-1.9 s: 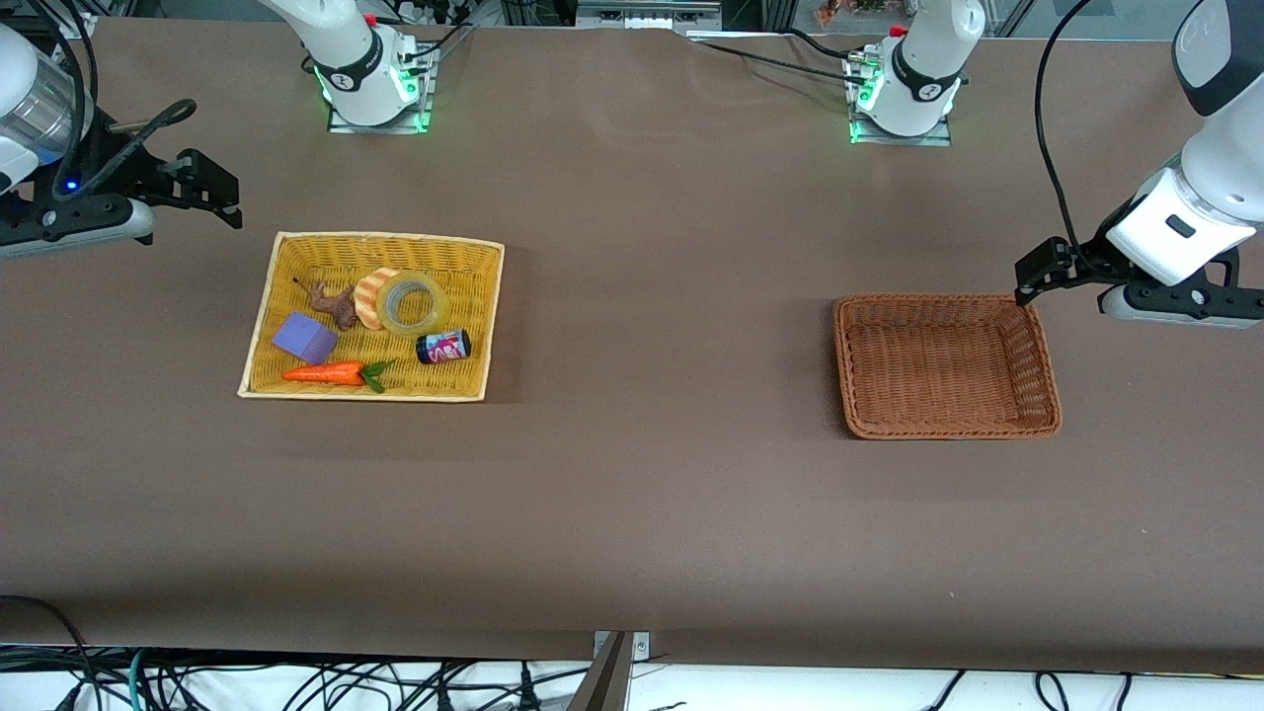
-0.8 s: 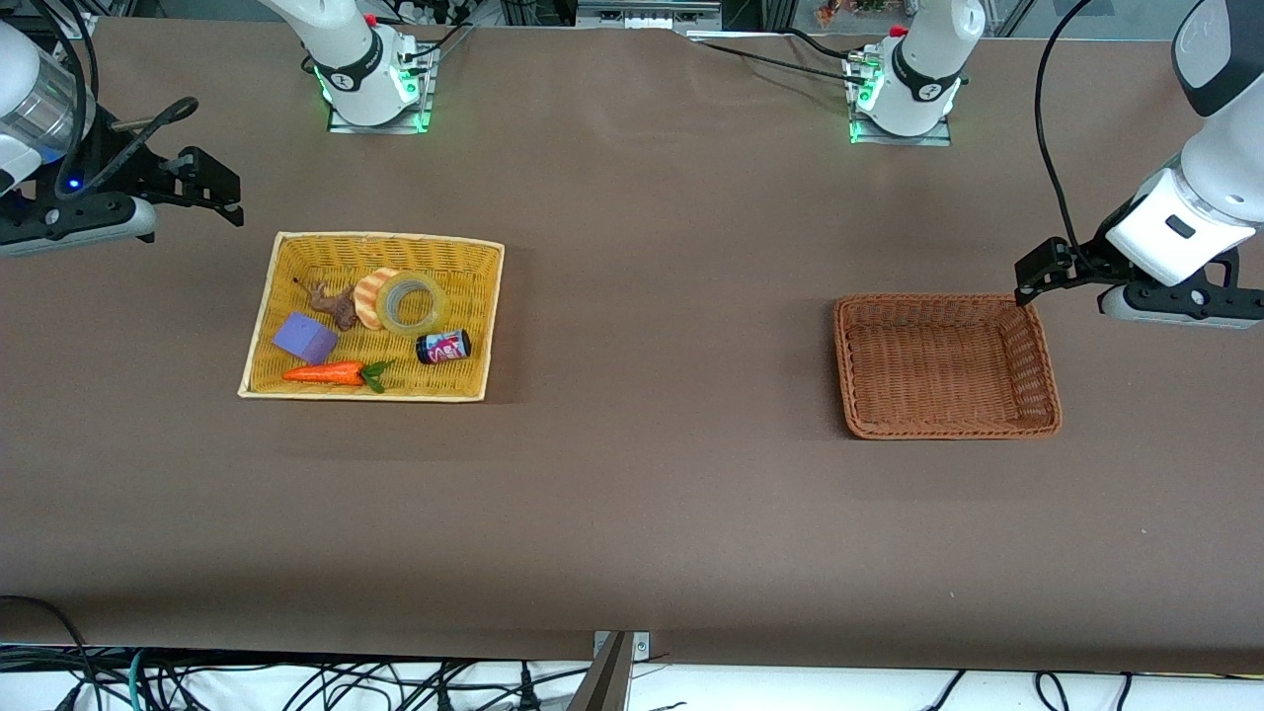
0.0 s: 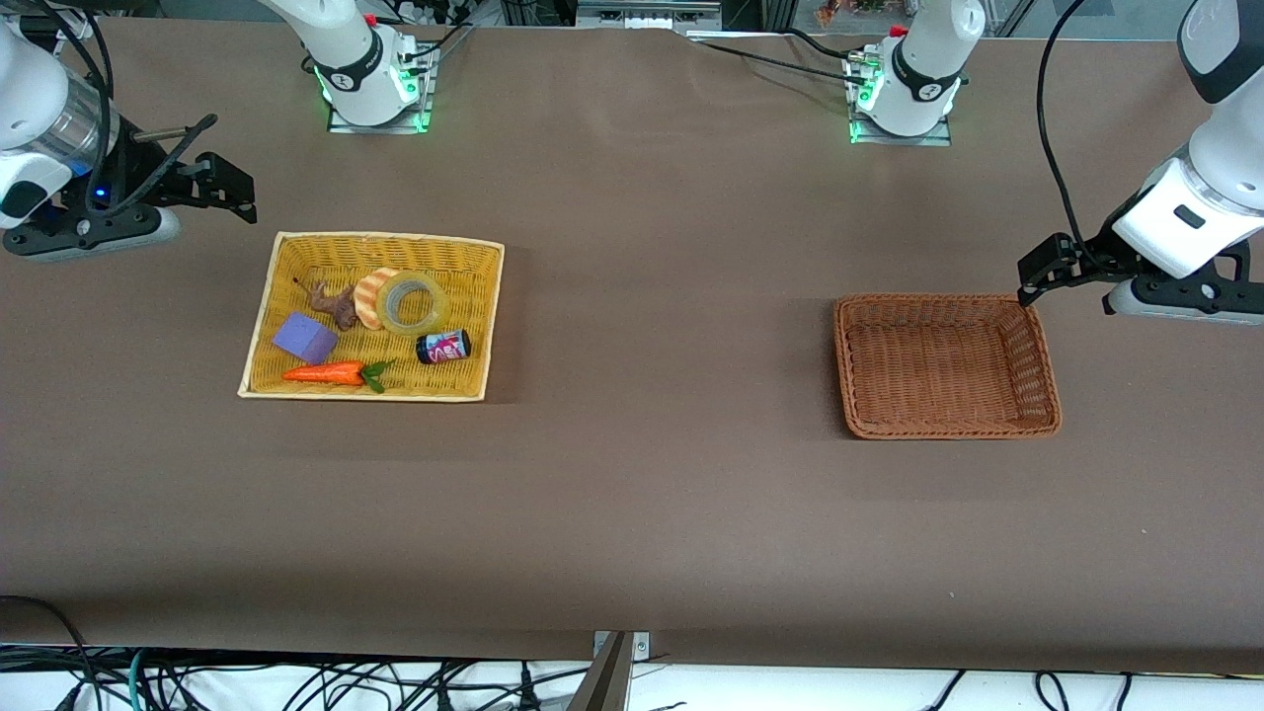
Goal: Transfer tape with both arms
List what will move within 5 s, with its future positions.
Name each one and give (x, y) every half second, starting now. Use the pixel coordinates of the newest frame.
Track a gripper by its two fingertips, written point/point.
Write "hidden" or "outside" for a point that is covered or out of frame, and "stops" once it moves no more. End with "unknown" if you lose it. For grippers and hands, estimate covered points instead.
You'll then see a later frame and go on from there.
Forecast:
yellow tape roll: (411, 304) (411, 304) (411, 304) (411, 304) (411, 304) (411, 304) (417, 312) (464, 313) (580, 303) (691, 297) (703, 305)
robot's right gripper: (173, 231)/(251, 217) (186, 227)/(261, 214) (245, 256)/(311, 245) (324, 271)/(379, 266) (348, 302)/(399, 297) (362, 306)/(405, 303) (382, 313)/(393, 312) (394, 319)/(407, 318) (537, 303)/(550, 302) (664, 294)/(676, 294) (670, 303)/(681, 303)

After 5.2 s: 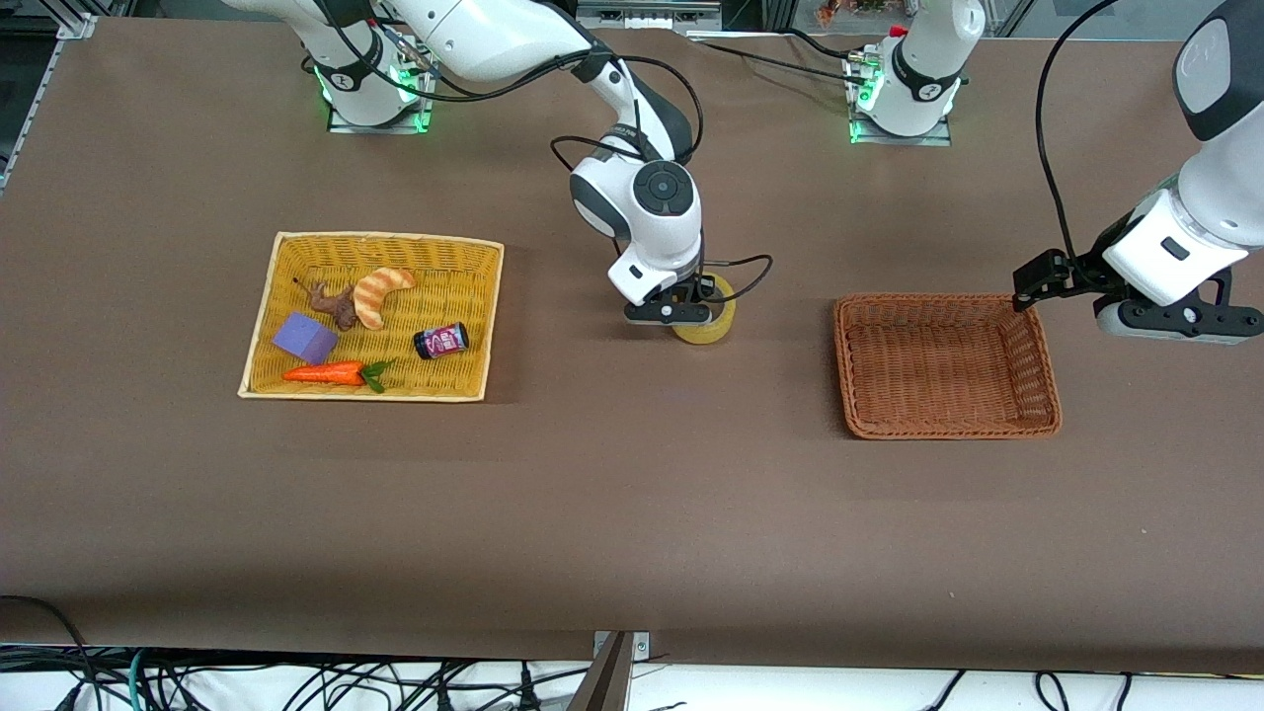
robot's left gripper: (1018, 304)/(1091, 310) (1020, 308)/(1093, 313) (1005, 302)/(1077, 309) (997, 299)/(1069, 307) (997, 299)/(1068, 306) (842, 317)/(902, 334) (737, 334)/(789, 356) (695, 318)/(740, 340) (686, 309)/(727, 329) (718, 330)/(728, 336) (724, 334)/(734, 340)
robot's right gripper: (667, 306)/(679, 306) (647, 313)/(691, 315) (568, 349)/(628, 352) (406, 319)/(477, 313) (222, 236)/(298, 227) (195, 235)/(272, 229) (164, 239)/(239, 237) (163, 244)/(240, 241) (177, 251)/(252, 250) (162, 255)/(239, 255) (136, 254)/(213, 257)

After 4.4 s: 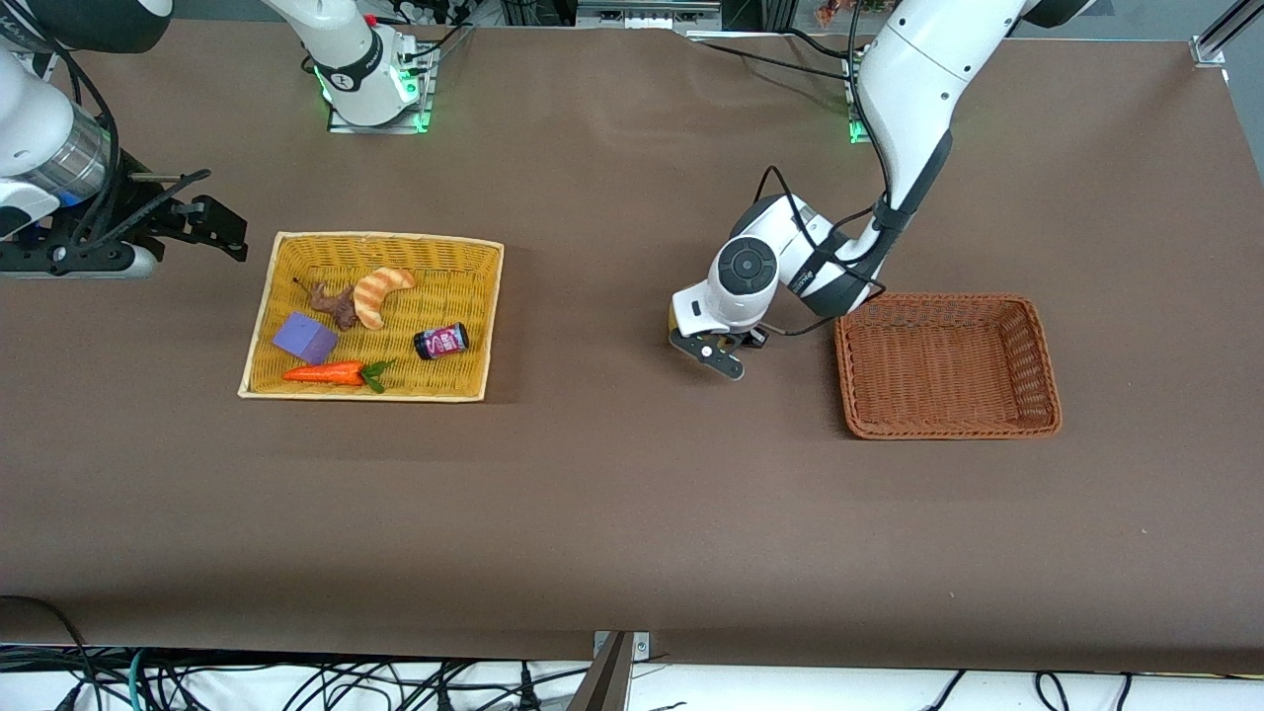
yellow tape roll: (699, 318) (719, 321) (738, 324) (790, 335) (888, 354) (935, 360) (922, 362) stops
robot's left gripper: (717, 329)/(730, 336) (720, 334)/(730, 339) (747, 339)/(758, 344) (806, 346)/(818, 351) (919, 370)/(931, 378) (948, 370)/(958, 379) (938, 378)/(947, 387) (918, 371)/(940, 395) (917, 348)/(966, 390) (942, 307)/(1004, 353) (982, 303)/(1056, 314)
robot's right gripper: (165, 255)/(241, 255) (136, 254)/(213, 257) stops

